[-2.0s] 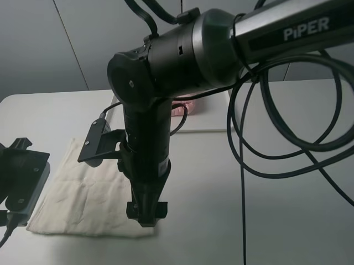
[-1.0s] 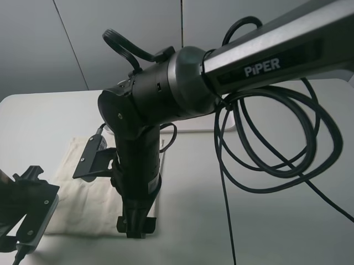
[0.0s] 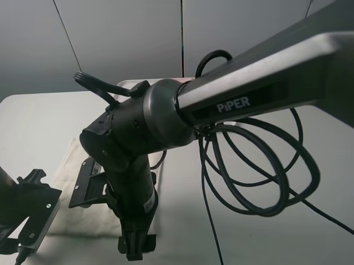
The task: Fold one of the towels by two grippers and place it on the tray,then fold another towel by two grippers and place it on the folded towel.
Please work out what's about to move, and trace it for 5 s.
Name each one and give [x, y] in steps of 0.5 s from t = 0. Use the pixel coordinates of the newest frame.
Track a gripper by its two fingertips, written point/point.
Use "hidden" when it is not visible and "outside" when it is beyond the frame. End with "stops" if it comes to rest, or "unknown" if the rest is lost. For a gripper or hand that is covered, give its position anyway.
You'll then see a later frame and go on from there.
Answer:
cream towel: [102, 189] [102, 189] [102, 189] [102, 189] [103, 191] [103, 192] [104, 193] [105, 194] [107, 194] [113, 184] [118, 170]
left gripper: [32, 243]/[49, 200] [32, 243]/[49, 200] [32, 243]/[49, 200] [32, 243]/[49, 200] [32, 243]/[48, 201] [35, 237]/[46, 207] [41, 225]/[45, 215] [46, 222]/[48, 218] [50, 216]/[51, 212] [54, 198]/[55, 194] [62, 181]/[62, 177]
right gripper: [137, 254]/[143, 208] [137, 253]/[142, 208] [139, 256]/[144, 211] [142, 258]/[145, 214] [140, 242]/[142, 226] [139, 234]/[141, 230] [139, 234]/[141, 230] [139, 234]/[141, 230] [139, 230]/[140, 226] [149, 211]/[150, 207] [158, 183]/[159, 179]

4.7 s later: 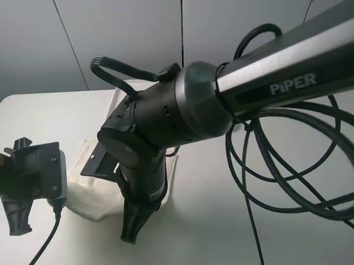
cream towel: [115, 179] [120, 166] [121, 158] [120, 156] [119, 153] [125, 146] [129, 149] [129, 149] [130, 150] stops
left gripper: [56, 190]/[56, 187] [65, 175]/[64, 171] [71, 158]/[70, 155] [69, 152]/[67, 148] [66, 145]/[64, 141] [74, 144]/[72, 139] [76, 150]/[83, 138] [69, 145]/[85, 137] [67, 146]/[90, 145] [62, 152]/[88, 154] [59, 159]/[86, 160]
right gripper: [154, 202]/[155, 198] [160, 172]/[161, 168] [161, 154]/[162, 150] [163, 147]/[164, 143] [165, 139]/[166, 135] [171, 132]/[173, 128] [160, 150]/[191, 129] [165, 157]/[205, 134] [174, 164]/[211, 145] [176, 160]/[213, 141] [174, 156]/[211, 138]

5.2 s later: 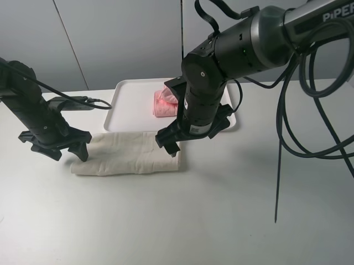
right gripper: [174, 156]/[211, 138] [173, 156]/[210, 138] [170, 152]/[207, 136] [169, 151]/[207, 136] [165, 152]/[202, 138] [159, 155]/[197, 143] [159, 160]/[195, 148] [160, 160]/[189, 151] [162, 158]/[180, 152] [161, 157]/[174, 152] [160, 156]/[168, 152]

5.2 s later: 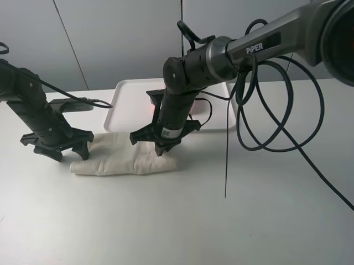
cream towel: [126, 153] [114, 154] [107, 155] [104, 155] [101, 154] [97, 154] [95, 154] [94, 153] stops
left gripper: [60, 162]/[86, 160] [60, 162]/[86, 160] [60, 162]/[86, 160] [60, 161]/[86, 160] [58, 158]/[85, 157] [57, 154]/[84, 154] [55, 142]/[83, 142] [54, 124]/[81, 124] [56, 107]/[83, 106] [61, 98]/[87, 95] [67, 98]/[93, 93]
right gripper: [159, 156]/[166, 152] [131, 148]/[138, 146] [114, 142]/[121, 141] [106, 146]/[113, 144] [102, 143]/[109, 142] [97, 141]/[104, 140] [95, 141]/[102, 140] [92, 141]/[99, 140] [79, 134]/[87, 135] [72, 133]/[81, 135] [68, 142]/[84, 145]

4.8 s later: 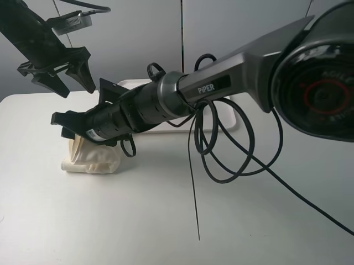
cream towel: [93, 151] [92, 152] [93, 149] [93, 148] [93, 148] [92, 149] [87, 156] [81, 142] [107, 75] [164, 64] [174, 81]
left gripper: [66, 98]/[92, 93] [66, 98]/[93, 93] [50, 82]/[78, 78] [43, 76]/[70, 72] [43, 75]/[70, 71] [44, 76]/[71, 71] [43, 75]/[71, 71] [38, 66]/[65, 62] [18, 37]/[48, 32] [15, 33]/[46, 28] [15, 33]/[46, 27]
right gripper: [72, 137]/[81, 138] [62, 148]/[89, 153] [75, 131]/[112, 135] [101, 140]/[137, 141] [97, 148]/[131, 150] [90, 155]/[120, 157] [97, 160]/[107, 156] [89, 140]/[99, 136] [114, 76]/[123, 73] [170, 63]/[178, 60] [180, 81]/[188, 78]

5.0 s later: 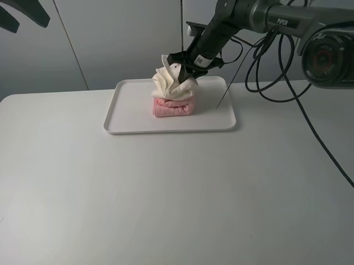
right gripper: [180, 82]/[189, 79] [176, 85]/[195, 83] [164, 91]/[193, 87] outside outside [281, 49]/[319, 36] [327, 76]/[353, 71] outside outside outside outside

